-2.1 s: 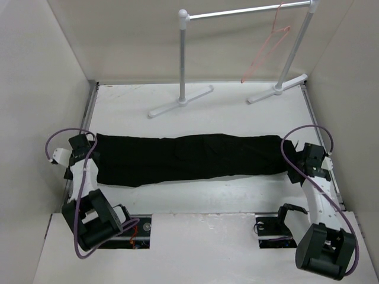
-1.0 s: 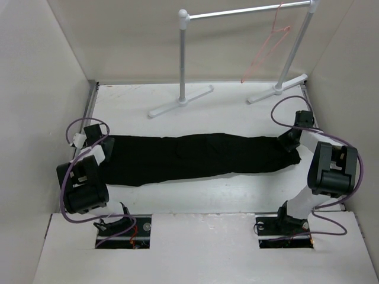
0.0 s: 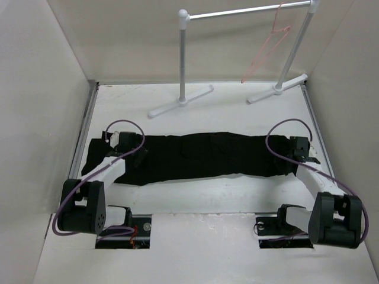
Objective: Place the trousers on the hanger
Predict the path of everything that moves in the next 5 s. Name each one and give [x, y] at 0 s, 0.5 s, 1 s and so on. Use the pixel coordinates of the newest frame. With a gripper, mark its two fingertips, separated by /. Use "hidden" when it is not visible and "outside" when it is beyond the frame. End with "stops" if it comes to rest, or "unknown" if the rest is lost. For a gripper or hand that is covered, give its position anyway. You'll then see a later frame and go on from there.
black trousers: [187, 157] [187, 157] [187, 157] [196, 156] [232, 153] [255, 151] [229, 154] [228, 154] [220, 154] [197, 155] [194, 156]
robot's left gripper: [141, 158]/[146, 152] [139, 150]/[147, 140] [155, 149]/[164, 141] [152, 146]/[160, 138] [165, 126]/[175, 118] [142, 120]/[151, 110] [131, 125]/[139, 114] [184, 132]/[195, 127] [185, 143]/[196, 139] [141, 144]/[150, 136] [176, 138]/[185, 134]
robot's right gripper: [275, 164]/[276, 165] [295, 146]/[300, 160] [291, 154]/[296, 170] [291, 157]/[291, 159] [338, 125]/[339, 128] [290, 99]/[292, 101] [189, 135]/[205, 138] [257, 133]/[259, 134] [270, 164]/[272, 166] [236, 162]/[242, 166] [232, 146]/[233, 146]

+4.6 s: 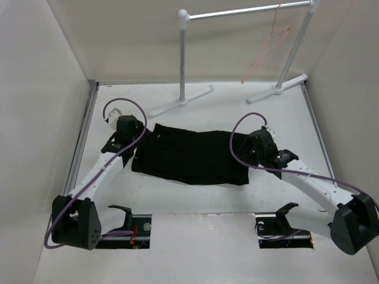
pink wire hanger: [268, 46] [268, 46] [268, 46] [268, 46] [268, 46] [268, 45] [270, 48] [267, 78] [260, 134] [262, 152] [260, 156]
robot's left gripper: [138, 138]/[147, 130] [179, 145]/[188, 142] [164, 150]/[174, 144] [196, 134]/[201, 133] [190, 142]/[192, 141] [186, 149]/[190, 148] [182, 146]/[189, 145] [194, 124]/[204, 122] [237, 131]/[249, 131] [250, 135]/[262, 136] [254, 137]/[258, 138]
robot's right gripper: [234, 154]/[242, 159] [233, 151]/[233, 151] [231, 147]/[239, 153] [243, 142]/[243, 142] [260, 54]/[268, 61] [251, 55]/[252, 57] [253, 45]/[253, 45] [251, 91]/[251, 91] [248, 144]/[248, 144] [248, 163]/[248, 163] [249, 167]/[249, 167]

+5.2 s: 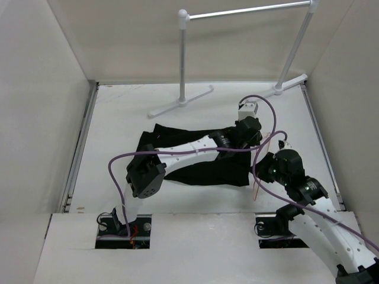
black trousers: [197, 156] [197, 156] [197, 156] [197, 156] [195, 156] [193, 155] [203, 154] [206, 154] [218, 150] [232, 139] [233, 141]
pink wire hanger: [260, 156] [261, 159] [261, 159] [253, 161] [248, 161] [239, 158] [211, 151] [200, 152] [211, 140] [229, 125] [234, 123]
robot's left gripper: [255, 135]/[260, 135] [256, 137]/[262, 137] [258, 140]/[259, 140] [244, 145]/[245, 145] [241, 143]/[242, 142] [231, 142]/[232, 142] [197, 134]/[198, 133] [192, 136]/[194, 136] [207, 120]/[209, 120] [228, 90]/[230, 89] [233, 101]/[235, 101]
robot's right gripper: [248, 169]/[248, 169] [249, 170]/[249, 170] [249, 169]/[249, 169] [254, 162]/[254, 162] [247, 151]/[254, 155] [243, 150]/[243, 150] [256, 147]/[256, 147] [257, 148]/[259, 151] [257, 129]/[263, 133] [236, 126]/[244, 127] [217, 124]/[222, 125]

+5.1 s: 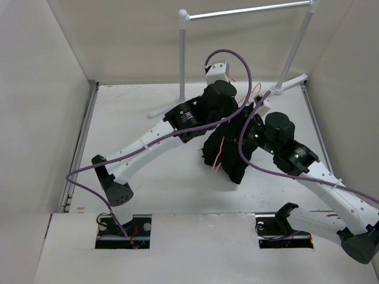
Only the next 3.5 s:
black trousers: [231, 144] [228, 142] [235, 115] [246, 76] [252, 79] [259, 83] [261, 76] [260, 78]
pink wire hanger: [233, 125] [235, 121] [244, 90] [257, 44] [265, 43] [268, 49] stops
robot's left gripper: [233, 101]/[235, 101] [217, 94]/[242, 90] [182, 85]/[207, 78] [166, 119]/[190, 113] [156, 118]/[179, 111] [151, 125]/[173, 117] [148, 129]/[170, 121] [155, 135]/[178, 129]
robot's right gripper: [216, 127]/[219, 128] [224, 125]/[224, 125] [233, 93]/[233, 93] [246, 38]/[246, 38] [258, 44]/[258, 44] [255, 52]/[257, 55] [268, 37]/[276, 53] [267, 97]/[278, 109]

